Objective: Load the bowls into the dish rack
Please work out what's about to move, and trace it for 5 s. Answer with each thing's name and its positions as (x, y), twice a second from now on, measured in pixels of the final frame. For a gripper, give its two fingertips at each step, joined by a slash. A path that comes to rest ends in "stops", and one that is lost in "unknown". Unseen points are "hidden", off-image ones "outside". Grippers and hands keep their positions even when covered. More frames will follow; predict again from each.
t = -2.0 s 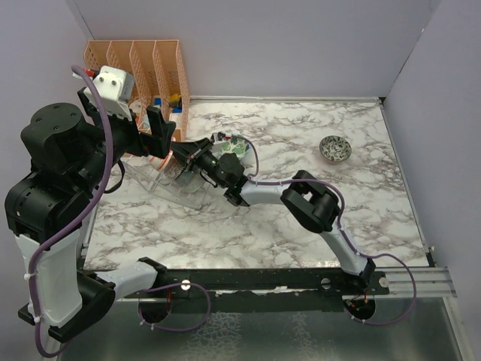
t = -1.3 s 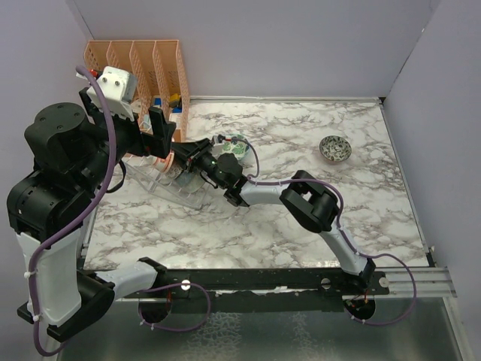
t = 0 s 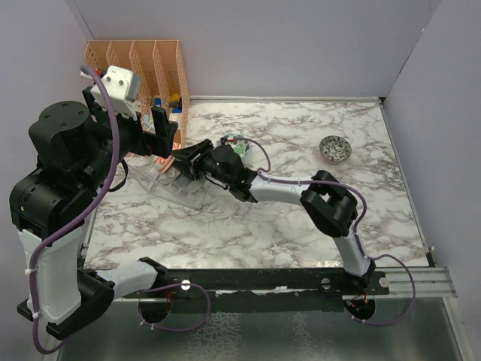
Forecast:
pink bowl with dark floral interior: (335, 149) (335, 149) (335, 149) (335, 149) (336, 151) (336, 153) (298, 143) (214, 120) (156, 122) (158, 144) (159, 151)
robot's left gripper: (137, 109)/(176, 121) (137, 110)/(176, 121) (139, 109)/(178, 121) (146, 106)/(184, 117) (145, 109)/(183, 119) (146, 109)/(183, 118) (140, 111)/(178, 121) (134, 104)/(174, 115) (127, 106)/(168, 117) (121, 109)/(163, 120) (120, 109)/(162, 121)
robot's right gripper: (170, 155)/(172, 164) (177, 161)/(180, 170) (247, 136)/(256, 144) (308, 134)/(321, 137) (316, 145)/(327, 146) (322, 151)/(325, 151) (311, 141)/(311, 141) (217, 111)/(217, 111) (157, 123)/(157, 123) (153, 131)/(153, 131) (154, 136)/(154, 136)

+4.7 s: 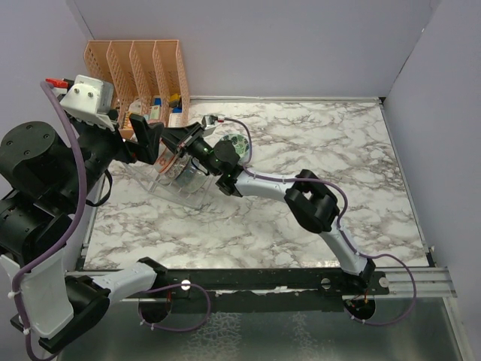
green leaf-patterned bowl: (233, 147) (233, 147) (233, 147) (233, 147) (233, 147) (233, 147) (233, 147) (233, 147) (231, 146) (193, 126) (155, 105)
robot's left gripper: (121, 109)/(163, 120) (120, 109)/(162, 121) (123, 109)/(164, 120) (126, 108)/(167, 120) (128, 107)/(168, 119) (128, 108)/(169, 119) (133, 105)/(173, 116) (133, 105)/(174, 115) (132, 105)/(172, 115) (121, 106)/(163, 115) (111, 101)/(156, 111)
robot's right gripper: (154, 131)/(154, 131) (154, 140)/(154, 140) (158, 144)/(157, 146) (158, 146)/(159, 152) (168, 154)/(170, 162) (186, 135)/(196, 142) (209, 140)/(222, 139) (217, 157)/(228, 153) (227, 155)/(228, 154) (215, 126)/(215, 126) (158, 99)/(158, 99)

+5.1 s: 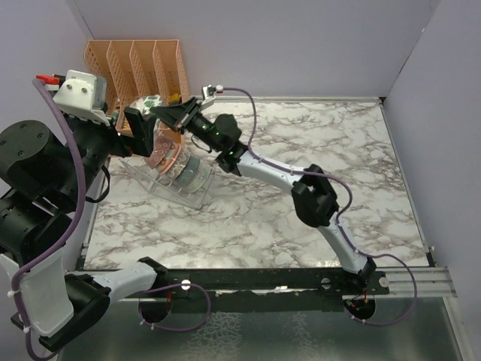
green leaf-patterned bowl: (147, 112) (147, 135) (147, 138) (148, 147) hidden hidden hidden hidden hidden hidden hidden
robot's left gripper: (111, 102)/(155, 112) (108, 104)/(152, 114) (110, 105)/(154, 115) (112, 106)/(156, 116) (115, 106)/(158, 116) (116, 106)/(159, 117) (116, 106)/(159, 117) stops
robot's right gripper: (151, 110)/(151, 110) (146, 129)/(146, 129) (148, 132)/(148, 133) (151, 138)/(151, 142) (155, 141)/(156, 147) (147, 136)/(149, 144) (148, 140)/(152, 150) (152, 141)/(156, 151) (158, 139)/(163, 148) (165, 144)/(171, 153) (165, 142)/(172, 151)

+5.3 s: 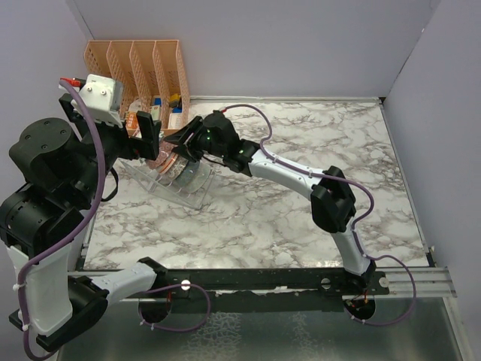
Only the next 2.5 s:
robot's left gripper: (118, 109)/(160, 119) (118, 109)/(161, 119) (116, 111)/(158, 121) (115, 111)/(158, 121) (116, 108)/(159, 117) (140, 114)/(179, 113)
robot's right gripper: (165, 141)/(172, 150) (165, 143)/(172, 152) (162, 140)/(169, 149) (164, 140)/(171, 149) (181, 149)/(192, 159) (235, 132)/(258, 141)

